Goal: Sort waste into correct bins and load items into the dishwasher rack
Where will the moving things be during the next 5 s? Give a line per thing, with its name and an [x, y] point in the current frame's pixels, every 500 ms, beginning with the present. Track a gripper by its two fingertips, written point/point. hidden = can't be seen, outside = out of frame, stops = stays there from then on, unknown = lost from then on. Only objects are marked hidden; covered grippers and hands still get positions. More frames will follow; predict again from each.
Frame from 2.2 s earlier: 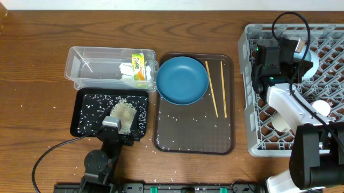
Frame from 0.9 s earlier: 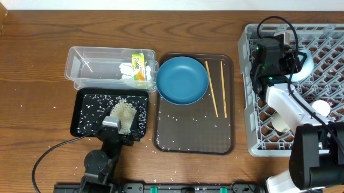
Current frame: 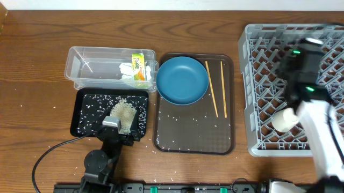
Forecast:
light blue bowl: hidden [300, 71] [300, 71] [305, 72] [321, 54] [323, 54] [312, 61] [293, 69] [289, 71] stops
wooden chopstick: [212, 89] [212, 89] [212, 89] [212, 89] [212, 89] [212, 89] [212, 89] [212, 89] [212, 89] [212, 89] [221, 85]
right gripper: [281, 69]/[290, 69] [306, 85]/[314, 78] [310, 87]/[314, 80] [312, 87]/[316, 82] [314, 72]/[318, 68] [322, 58]/[328, 55] [313, 57]/[318, 55] [282, 61]/[288, 53] [238, 76]/[246, 72] [208, 89]/[219, 89] [219, 88]/[222, 88]

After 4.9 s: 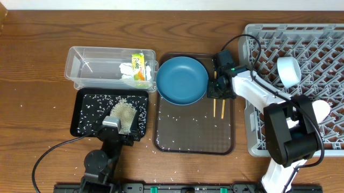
wooden chopstick: [215, 89] [245, 67] [252, 68] [254, 75] [256, 82] stops
wooden chopstick: [225, 91] [224, 92] [224, 92] [224, 92] [224, 92] [224, 92] [227, 85] [267, 57] [260, 71] [256, 79] [256, 79]
dark blue plate: [182, 80] [182, 80] [182, 80] [182, 80] [182, 80] [182, 80] [182, 80] [182, 80] [182, 80] [182, 81] [200, 66]
right gripper: [213, 91]/[217, 91] [242, 78]/[245, 78] [239, 78]/[245, 78] [230, 81]/[237, 81] [220, 85]/[230, 85] [221, 93]/[226, 93] [225, 86]/[229, 86] [265, 69]/[269, 69] [232, 75]/[239, 76] [207, 81]/[213, 83] [220, 72]/[224, 75]

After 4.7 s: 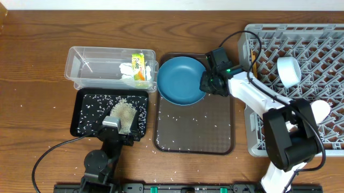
dark blue plate: [183, 81] [212, 56] [340, 28] hidden [340, 65] [327, 61] [311, 62] stops
right gripper: [202, 83]/[206, 86] [233, 64]/[236, 67] [325, 46]/[329, 47] [339, 49]/[343, 50] [339, 43]/[343, 42] [322, 44]/[328, 40] [299, 19]/[320, 16] [166, 48]/[245, 19] [152, 91]/[173, 98] [144, 126]/[180, 99] [174, 109]/[223, 86]

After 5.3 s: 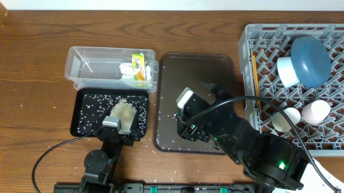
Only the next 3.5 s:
right gripper: [178, 118]/[203, 83] [200, 119]/[228, 92] [223, 121]/[253, 101] [240, 121]/[272, 107] [239, 118]/[271, 105] stops

